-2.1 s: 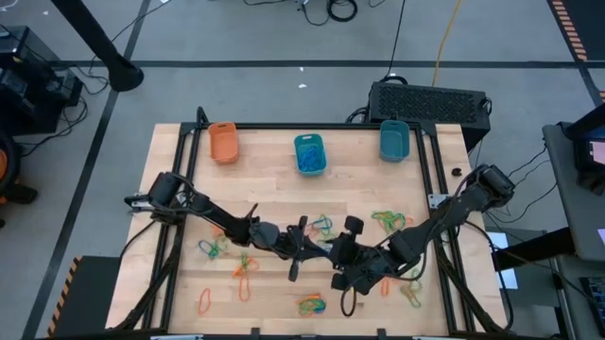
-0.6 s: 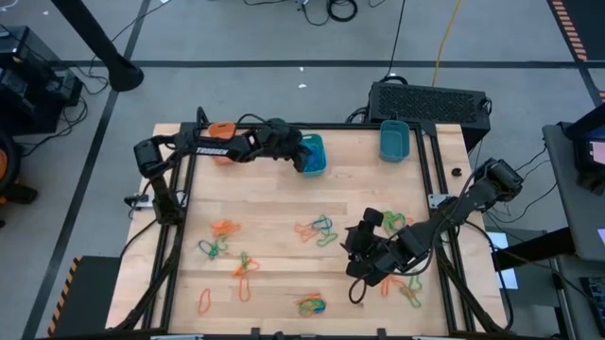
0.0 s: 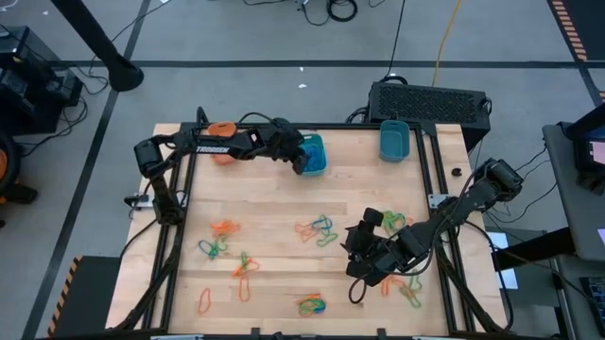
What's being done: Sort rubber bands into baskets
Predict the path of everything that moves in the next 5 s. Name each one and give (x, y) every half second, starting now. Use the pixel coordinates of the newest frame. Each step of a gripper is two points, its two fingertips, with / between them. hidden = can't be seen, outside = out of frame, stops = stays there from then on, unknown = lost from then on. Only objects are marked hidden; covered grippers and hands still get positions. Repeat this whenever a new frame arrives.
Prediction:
robot's left gripper: (307, 153)/(310, 157) (306, 144)/(310, 149) (308, 175)/(309, 182) (317, 211)/(317, 220) (317, 222)/(316, 230) (316, 225)/(315, 233) (316, 224)/(315, 229) (317, 224)/(317, 224) (306, 223)/(306, 223) (308, 201)/(308, 201) (306, 154)/(306, 154)

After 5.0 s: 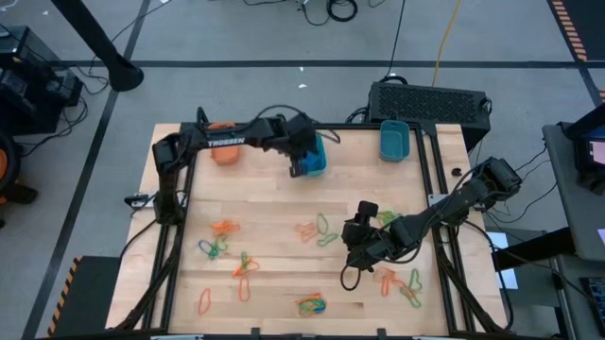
robot's left gripper: (306, 154)/(306, 154) (312, 144)/(312, 146) (308, 147)/(309, 149) (300, 146)/(302, 154) (270, 176)/(271, 184) (285, 189)/(284, 199) stops
robot's right gripper: (343, 235)/(346, 222) (343, 235)/(346, 222) (343, 235)/(346, 222) (361, 222)/(366, 211) (393, 211)/(398, 203) (398, 228)/(397, 219) (400, 233)/(399, 224) (399, 233)/(399, 224) (401, 233)/(401, 224) (402, 230)/(402, 225) (401, 231)/(401, 231)

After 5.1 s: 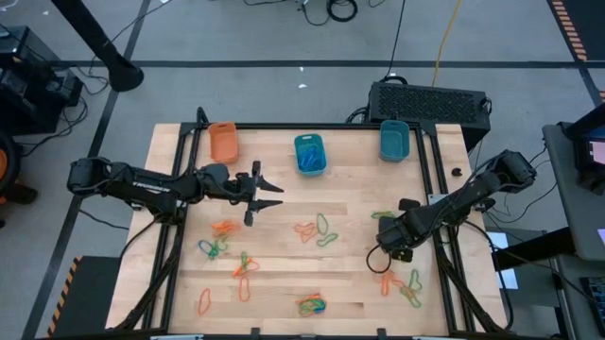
blue rubber band: hidden hidden hidden (326, 238) (325, 244) (324, 246) (322, 245) (322, 251) (322, 251) (321, 249) (320, 247)
robot's left gripper: (284, 192)/(283, 202) (284, 192)/(283, 202) (287, 213)/(283, 223) (304, 233)/(299, 243) (320, 235)/(315, 245) (325, 238)/(319, 248) (326, 242)/(320, 252) (326, 238)/(321, 248) (321, 248)/(315, 257) (321, 249)/(314, 258) (320, 249)/(317, 252)
robot's right gripper: (402, 231)/(402, 231) (401, 229)/(401, 229) (361, 245)/(361, 245) (327, 247)/(327, 247) (326, 252)/(326, 252) (326, 255)/(326, 255) (324, 250)/(324, 250) (325, 257)/(325, 257) (326, 256)/(326, 256) (327, 251)/(327, 251) (326, 250)/(326, 250)

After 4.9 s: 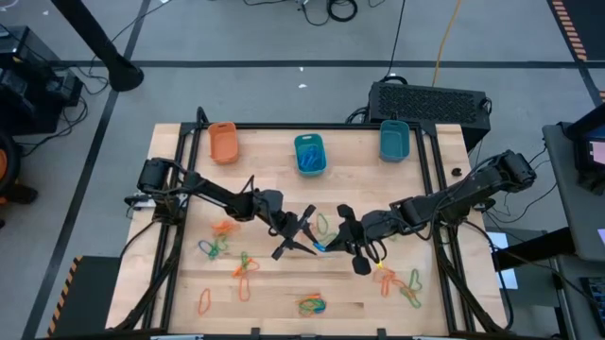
blue rubber band: (320, 247) (320, 244) (316, 200) (312, 161) stops
robot's left gripper: (321, 248)/(316, 254) (319, 248)/(319, 248) (317, 209)/(317, 209) (309, 151)/(309, 151) (314, 149)/(315, 150) (307, 143)/(312, 149) (287, 161)/(290, 169) (255, 226)/(256, 236) (217, 249)/(217, 259) (206, 248)/(207, 258) (206, 249)/(207, 259)
robot's right gripper: (326, 250)/(326, 250) (325, 247)/(325, 243) (337, 242)/(336, 228) (341, 231)/(341, 219) (343, 232)/(343, 219) (343, 231)/(343, 219) (343, 231)/(343, 219) (337, 243)/(335, 230) stops

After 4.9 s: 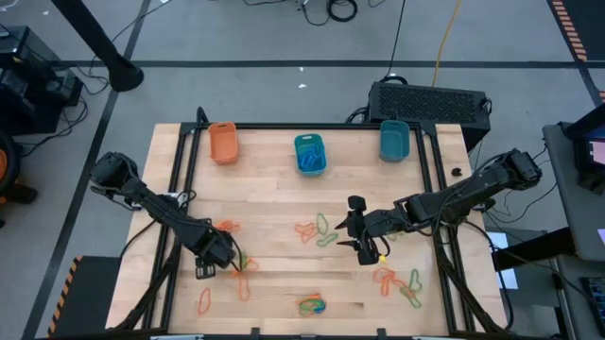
blue rubber band: hidden hidden hidden hidden hidden (293, 172) (307, 149) (310, 154) stops
robot's left gripper: (206, 249)/(207, 259) (206, 250)/(207, 259) (206, 257)/(206, 259) (207, 252)/(207, 252) (252, 230)/(252, 230) (295, 174)/(295, 174) (308, 147)/(308, 147) (314, 144)/(315, 144) (310, 142)/(314, 144) (308, 141)/(314, 145) (305, 139)/(311, 144)
robot's right gripper: (337, 243)/(335, 230) (337, 243)/(335, 230) (337, 243)/(335, 230) (337, 243)/(335, 229) (337, 243)/(335, 229) (335, 227)/(336, 214) (338, 197)/(342, 185) stops

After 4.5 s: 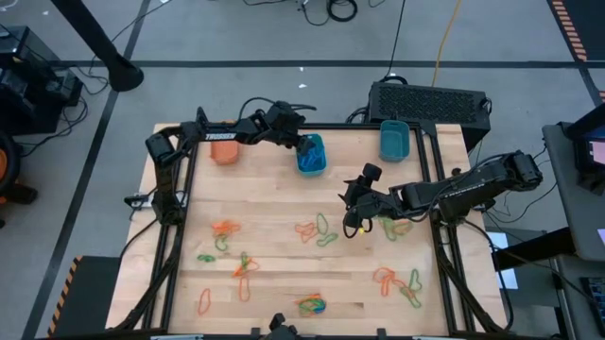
robot's left gripper: (308, 141)/(314, 145) (305, 139)/(311, 144) (299, 209)/(299, 219) (308, 274)/(303, 287) stops
robot's right gripper: (339, 194)/(344, 182) (339, 196)/(343, 185) (338, 221)/(339, 209) (343, 270)/(338, 257) (329, 319)/(322, 306) (323, 316)/(317, 305) (321, 316)/(316, 308) (320, 316)/(317, 309) (318, 315)/(317, 314) (318, 310)/(318, 310) (315, 308)/(315, 308)

